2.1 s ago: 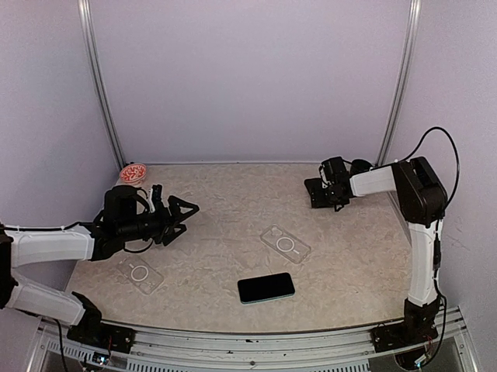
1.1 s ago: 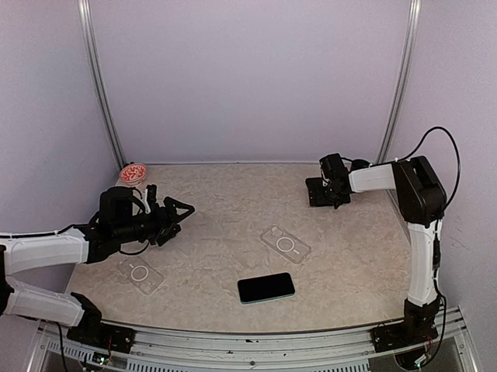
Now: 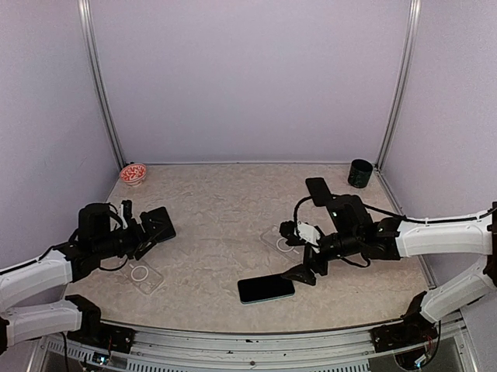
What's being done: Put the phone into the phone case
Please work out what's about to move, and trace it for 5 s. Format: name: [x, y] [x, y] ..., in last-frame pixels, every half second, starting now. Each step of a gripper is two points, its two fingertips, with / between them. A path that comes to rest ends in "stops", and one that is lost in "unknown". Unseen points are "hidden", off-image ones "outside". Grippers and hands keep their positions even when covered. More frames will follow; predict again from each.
black phone with teal edge: [266, 288] [266, 288] [266, 288] [266, 288] [266, 288] [266, 287] [264, 286] [259, 280] [256, 277] stops
robot's left gripper: [155, 240]/[168, 223] [163, 242]/[175, 225] [168, 244]/[180, 227] [170, 246]/[183, 228] [171, 246]/[183, 228] [174, 248]/[187, 230] [189, 264]/[205, 249] [209, 271]/[227, 259] [232, 276]/[243, 266] [240, 274]/[244, 269] [241, 274]/[242, 273]
robot's right gripper: [282, 276]/[287, 244] [279, 293]/[279, 262] [275, 290]/[276, 260] [276, 298]/[274, 268] [270, 302]/[267, 274] [268, 299]/[265, 276] [266, 298]/[264, 274] [259, 291]/[259, 267] [257, 288]/[257, 264] stops

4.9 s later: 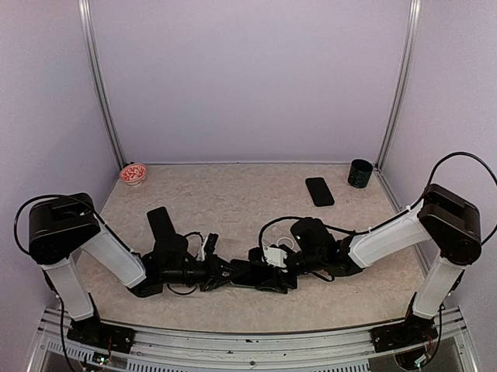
black phone with teal edge: [257, 275] [254, 274] [250, 260] [246, 239] [248, 238] [250, 239] [254, 244] [253, 244] [252, 244] stops
robot's left gripper: [240, 274]/[242, 272] [238, 273]/[240, 272] [234, 260]/[236, 259] [227, 239]/[228, 239] [227, 237]/[227, 237] [229, 239]/[229, 239] [235, 246]/[235, 246] [233, 245]/[233, 245] [233, 245]/[233, 246] [231, 245]/[231, 245] [229, 243]/[229, 243]
robot's right gripper: [257, 287]/[258, 263] [256, 280]/[261, 247] [257, 244]/[272, 211] [280, 220]/[298, 200] [277, 234]/[283, 223] [273, 240]/[271, 231] [262, 252]/[258, 245] [260, 249]/[256, 245] stops

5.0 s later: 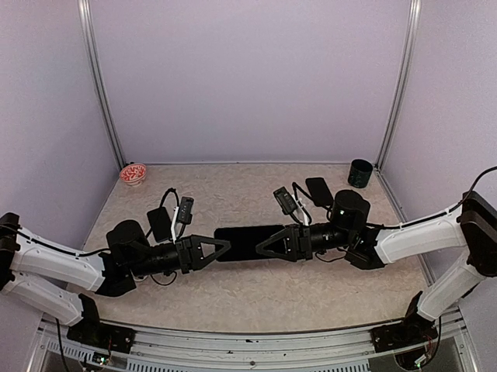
black phone with teal edge: [249, 243] [251, 243] [264, 233] [284, 220] [289, 225] [286, 230] [276, 235] [276, 231] [275, 235] [268, 248] [270, 251]
clear phone case with ring: hidden hidden [285, 244] [285, 244] [285, 245] [283, 246] [278, 249] [277, 249] [276, 249] [268, 255] [263, 262]
robot's left gripper: [229, 243]/[229, 243] [227, 239]/[229, 241] [213, 229]/[218, 229] [206, 228]/[217, 226] [201, 228]/[215, 225] [204, 233]/[219, 229] [199, 237]/[217, 231] [198, 243]/[217, 236] [198, 243]/[217, 235] [196, 242]/[215, 233] [199, 251]/[220, 243]
robot's right gripper: [256, 249]/[254, 247] [255, 250]/[255, 249] [267, 234]/[268, 233] [286, 223]/[287, 223] [293, 226]/[295, 226] [286, 231]/[288, 231] [272, 242]/[273, 242] [275, 236]/[276, 236] [274, 239]/[276, 239] [269, 251]/[270, 251] [268, 256]/[269, 257]

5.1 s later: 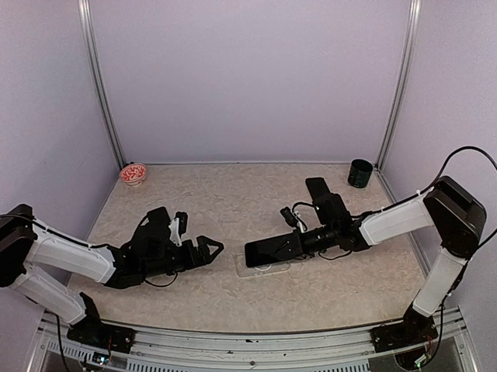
black phone with teal edge: [271, 250] [268, 258] [268, 259] [267, 260] [267, 261] [267, 264] [267, 265] [265, 265] [263, 267] [261, 269] [259, 271]
clear phone case with ring: [262, 263] [263, 265] [264, 266] [265, 267] [266, 268] [266, 270] [266, 270] [265, 271] [262, 272] [260, 274] [259, 275]
robot's left gripper: [201, 254]/[222, 246] [218, 258]/[238, 252] [226, 266]/[246, 261] [233, 268]/[253, 262] [237, 271]/[256, 264] [240, 270]/[260, 263] [240, 270]/[260, 263] [238, 269]/[259, 261] [235, 270]/[255, 262] [238, 274]/[256, 266] [238, 277]/[253, 269]
robot's right gripper: [271, 254]/[272, 254] [270, 260]/[271, 260] [267, 261]/[268, 261] [269, 263]/[269, 263] [271, 265]/[272, 266] [271, 268]/[272, 269] [271, 270]/[271, 271] [267, 268]/[268, 270] [265, 270]/[265, 271] [265, 273]/[265, 274] [263, 274]/[264, 275]

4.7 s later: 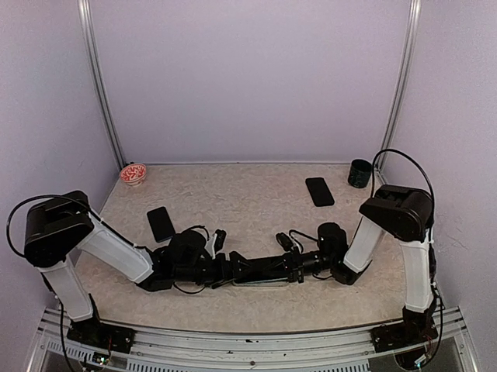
black phone with teal edge: [261, 270] [258, 271] [256, 273] [258, 266] [260, 248] [261, 239] [253, 236] [252, 238] [254, 242] [256, 245] [256, 246]
clear phone case with ring: [260, 274] [258, 276] [256, 277] [258, 269] [260, 250] [261, 239] [253, 236] [252, 238] [254, 242] [256, 245] [256, 246]
robot's left gripper: [238, 275]/[255, 267] [239, 279]/[253, 270] [239, 280]/[249, 273] [243, 272]/[248, 269] [250, 257]/[253, 256] [253, 243]/[253, 243] [242, 243]/[243, 243] [241, 243]/[241, 244] [243, 246]/[243, 248] [245, 250]/[245, 251] [246, 251]/[246, 252]
robot's right gripper: [264, 273]/[264, 274] [261, 275]/[261, 276] [260, 276]/[260, 277] [262, 268]/[262, 269] [266, 254]/[266, 255] [267, 240]/[268, 238] [278, 236]/[281, 233] [288, 229]/[291, 226] [291, 235]/[287, 232] [290, 239]/[287, 238] [288, 240]/[287, 239]

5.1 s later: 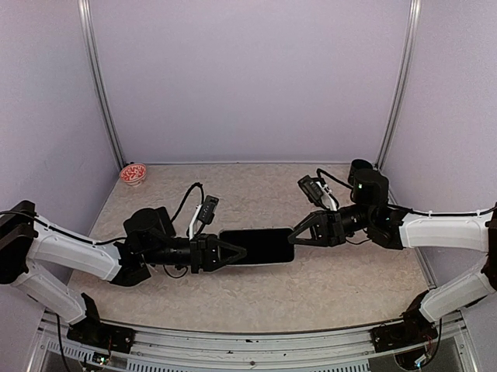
black phone with teal edge: [256, 246] [256, 256] [256, 257] [254, 258] [252, 258] [251, 257] [250, 257] [251, 261] [251, 268] [251, 272] [253, 278]
clear phone case with ring: [256, 246] [256, 256] [256, 257] [254, 258] [252, 258] [251, 257] [250, 257] [251, 262] [251, 268] [251, 272] [253, 279]
robot's left gripper: [246, 251]/[246, 252] [249, 244]/[249, 246] [249, 246]/[249, 247] [247, 246]/[247, 247] [244, 246]/[244, 247] [243, 244]/[244, 245] [244, 245]/[244, 246] [248, 249]/[248, 251] [248, 257]/[249, 259] [249, 259]/[249, 261] [251, 264]/[252, 266]
robot's right gripper: [288, 240]/[287, 239] [285, 247]/[284, 246] [286, 246]/[282, 245] [282, 250]/[279, 248] [279, 260]/[276, 258] [275, 261]/[275, 261] [276, 262]/[275, 257] [282, 257]/[281, 247] [280, 260]/[279, 255] [278, 266]/[277, 261] [270, 276]/[269, 272]

